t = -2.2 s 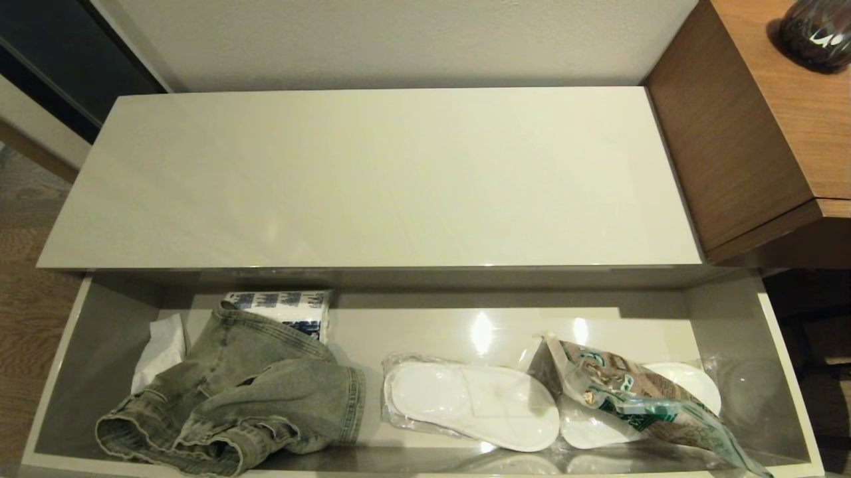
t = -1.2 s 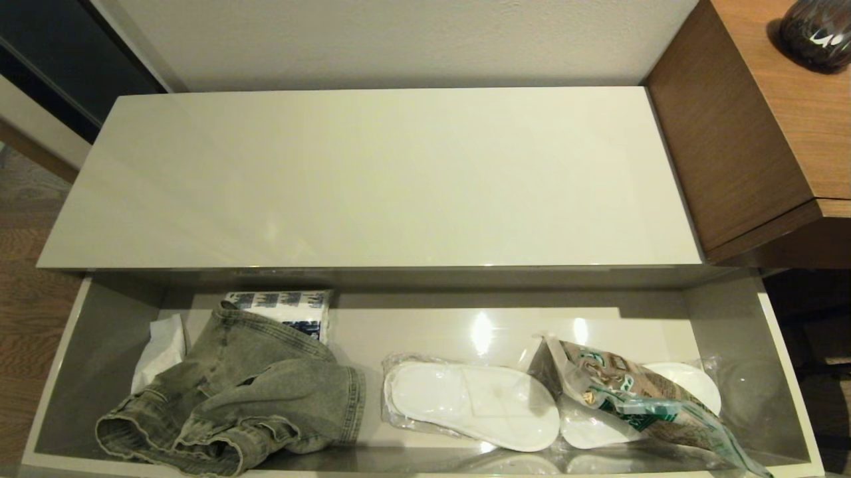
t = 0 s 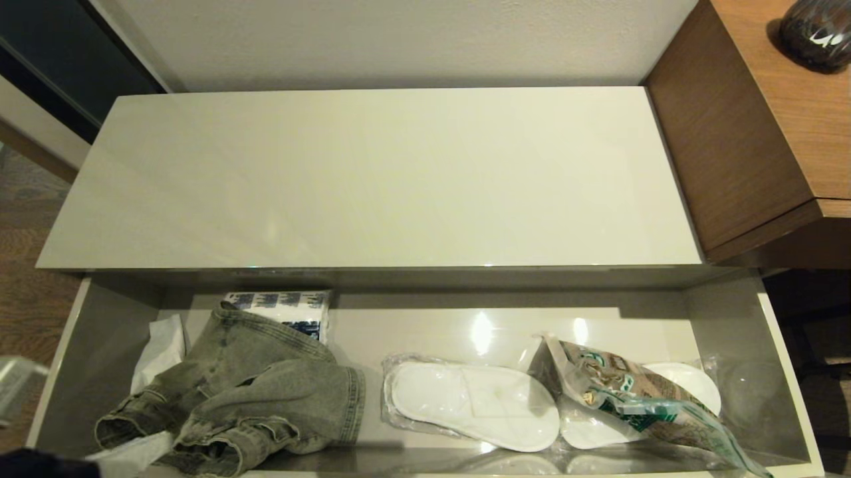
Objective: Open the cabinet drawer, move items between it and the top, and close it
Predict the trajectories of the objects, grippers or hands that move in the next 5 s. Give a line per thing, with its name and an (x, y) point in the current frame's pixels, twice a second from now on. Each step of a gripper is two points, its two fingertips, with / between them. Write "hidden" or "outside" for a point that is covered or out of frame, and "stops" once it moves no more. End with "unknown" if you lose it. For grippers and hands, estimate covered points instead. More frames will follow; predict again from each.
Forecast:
green denim shorts: (243, 394) (243, 394) (243, 394) (243, 394) (243, 394) (247, 393) (249, 391) (254, 387) (250, 371) (216, 309) (157, 228)
left gripper: (173, 436)/(177, 475) (206, 434)/(193, 470) (238, 433)/(210, 464) (257, 434)/(221, 462) (266, 436)/(229, 461) (278, 410)/(247, 440) (280, 406)/(255, 431) (283, 391)/(274, 408) (257, 361)/(252, 374) (226, 311)/(221, 323) outside

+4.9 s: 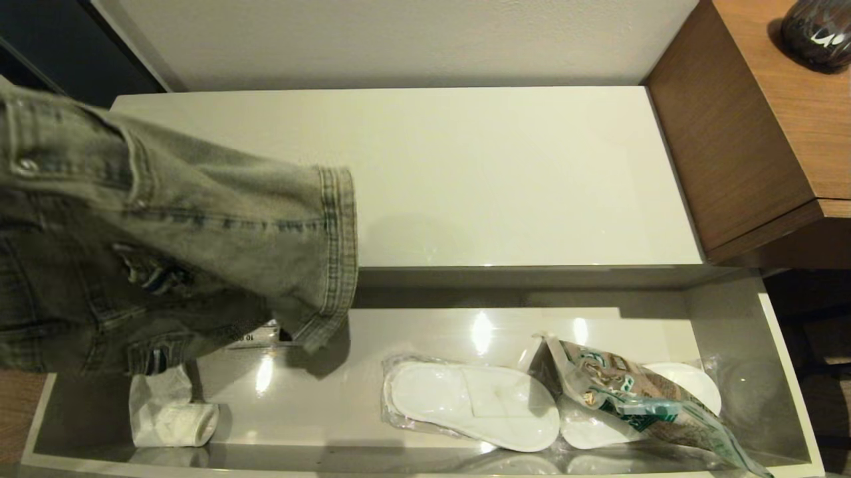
green denim shorts: (153, 235) (182, 186) (211, 137) (225, 176) (241, 192) (238, 174) (231, 151) (228, 134) (237, 142) (245, 149) (245, 149)
left gripper: outside outside outside (217, 81)/(211, 92) (238, 87)/(232, 97) outside outside outside outside (240, 92)/(231, 107) (223, 71)/(198, 117)

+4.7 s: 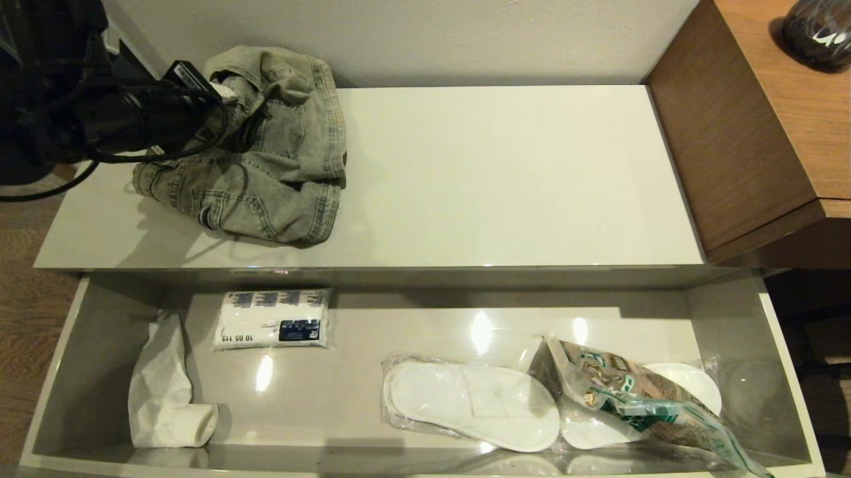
left gripper: (245, 93)/(223, 122) (211, 61)/(185, 115) (144, 140)/(119, 189) (81, 272)/(61, 295) outside outside outside outside outside outside outside

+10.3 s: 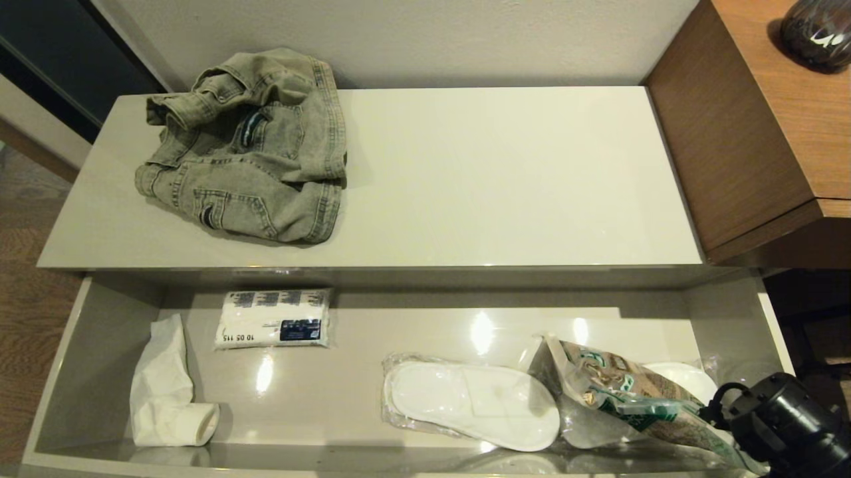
glossy cabinet drawer: (424, 377) (424, 376) (423, 317) (423, 266) (423, 259) stops
right gripper: outside outside outside (647, 313)/(646, 319) (673, 277)/(673, 282) (691, 262)/(691, 267) outside outside outside outside outside

